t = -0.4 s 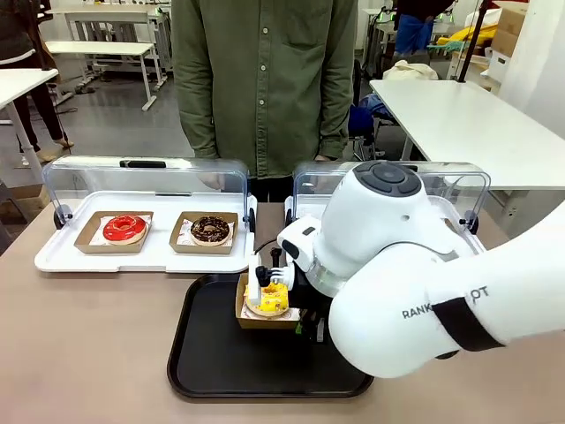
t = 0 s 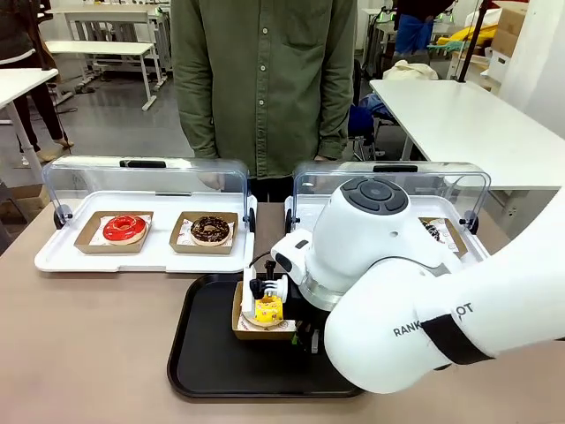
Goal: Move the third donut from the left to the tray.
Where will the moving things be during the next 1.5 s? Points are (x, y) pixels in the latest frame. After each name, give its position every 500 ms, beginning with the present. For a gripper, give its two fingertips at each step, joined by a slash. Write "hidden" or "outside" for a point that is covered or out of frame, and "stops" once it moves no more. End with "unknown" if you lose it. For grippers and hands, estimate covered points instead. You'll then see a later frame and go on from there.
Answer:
robot's right gripper: (297, 341)/(297, 342) (299, 338)/(299, 351) (299, 331)/(301, 357) (303, 299)/(305, 342)

